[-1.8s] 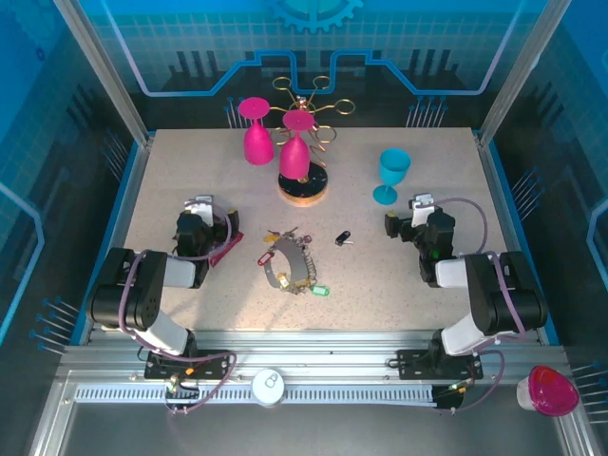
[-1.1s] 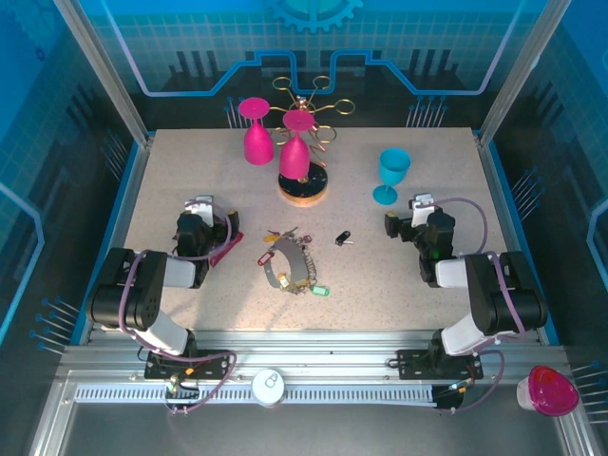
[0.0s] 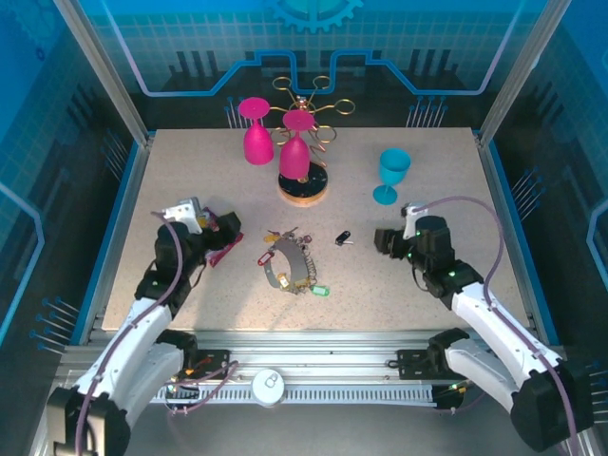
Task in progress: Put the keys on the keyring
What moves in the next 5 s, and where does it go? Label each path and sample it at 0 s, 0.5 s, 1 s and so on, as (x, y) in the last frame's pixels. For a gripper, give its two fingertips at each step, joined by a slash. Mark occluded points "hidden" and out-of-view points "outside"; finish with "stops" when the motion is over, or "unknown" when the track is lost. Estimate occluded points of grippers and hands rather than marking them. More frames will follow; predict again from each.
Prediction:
robot's left gripper: (206, 219)/(233, 213) (251, 283)/(270, 271) (288, 288)/(308, 278) (299, 287)/(315, 280) (290, 289)/(301, 285) (275, 291)/(282, 289) (254, 273)/(262, 268) (242, 272)/(251, 266) stops
robot's right gripper: (380, 230)/(402, 229) (356, 259)/(370, 256) (358, 255)/(374, 253) (360, 255)/(376, 253) (360, 255)/(375, 254) (356, 259)/(369, 257) (316, 276)/(320, 271) (297, 287)/(298, 283) (296, 289)/(297, 286) (295, 291)/(297, 287) (295, 286)/(295, 285)

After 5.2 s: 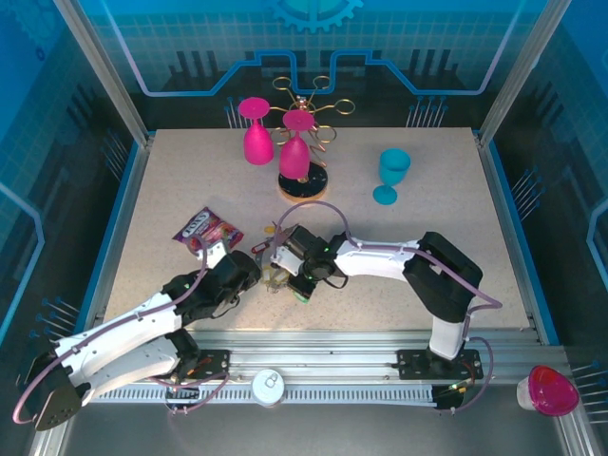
metal keyring plate with coloured key tags: (280, 259) (281, 259) (281, 259) (281, 259) (281, 259) (281, 259) (281, 259) (291, 257) (300, 254) (304, 256) (306, 259)
robot's left gripper: (241, 275)/(252, 267) (248, 285)/(259, 277) (252, 285)/(264, 277) (252, 285)/(263, 277) (252, 285)/(263, 276) (252, 285)/(263, 276) (252, 283)/(263, 275) (247, 273)/(261, 266) (246, 240)/(267, 243) (279, 217)/(288, 225) (302, 229)/(305, 238)
robot's right gripper: (294, 285)/(294, 285) (300, 278)/(300, 278) (294, 281)/(298, 278) (294, 282)/(300, 280) (295, 285)/(300, 283) (292, 282)/(296, 281) (293, 282)/(293, 282) (293, 266)/(293, 266) (309, 247)/(309, 247) (321, 233)/(321, 233) (317, 241)/(317, 240)

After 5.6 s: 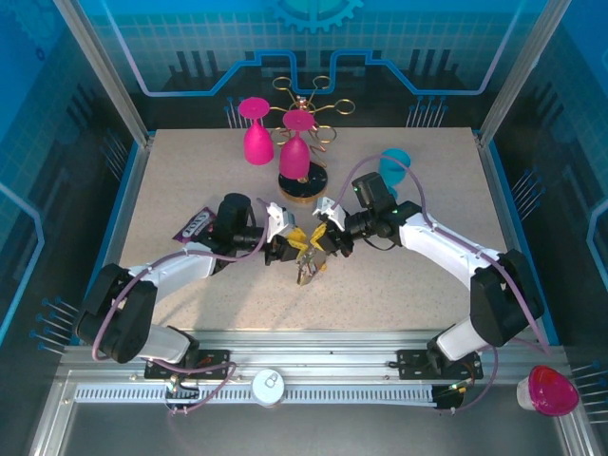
robot's left gripper: (306, 239)/(307, 247) (307, 241)/(308, 249) (308, 248)/(308, 249) (308, 250)/(308, 250) stops
robot's right gripper: (313, 242)/(313, 241) (311, 244)/(311, 244) (308, 246)/(308, 245) (312, 248)/(313, 236) (318, 255)/(320, 246) (310, 251)/(310, 249) (309, 247)/(309, 247) (309, 250)/(309, 250) stops

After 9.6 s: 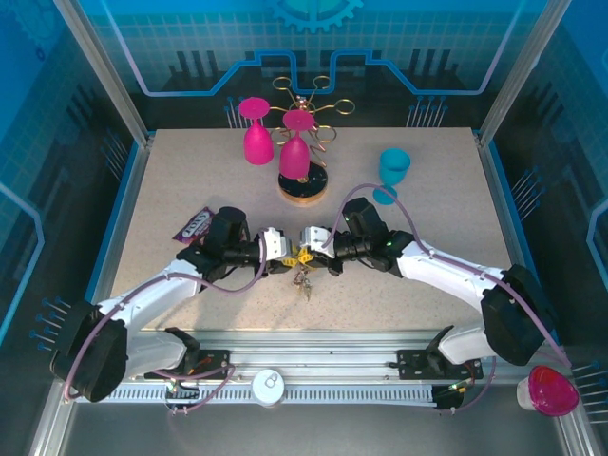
robot's right gripper: (300, 258)/(300, 258) (298, 258)/(298, 257) (306, 256)/(307, 248) (306, 251)/(306, 246) (339, 242)/(343, 241) (340, 239)/(348, 239) (339, 243)/(346, 242) (339, 241)/(341, 241) (342, 247)/(343, 247) (342, 256)/(344, 255) (342, 257)/(343, 257)

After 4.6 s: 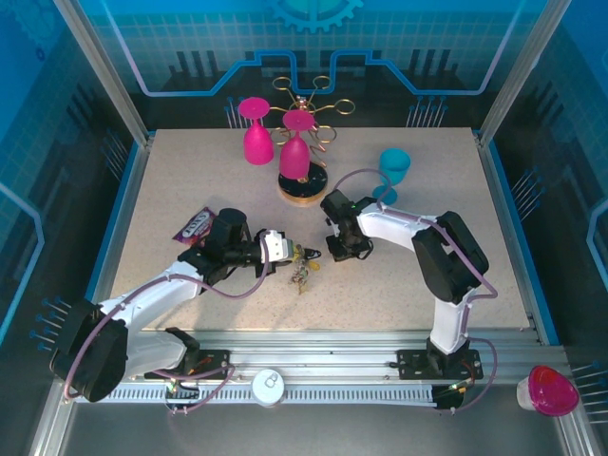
robot's right gripper: (341, 257)/(344, 256) (342, 257)/(343, 257) (338, 239)/(338, 239) (335, 241)/(335, 241) (338, 269)/(339, 269) (338, 271)/(341, 269) (338, 270)/(340, 268) (337, 268)/(339, 267) (338, 268)/(338, 268) (339, 259)/(340, 259) (337, 265)/(338, 264)

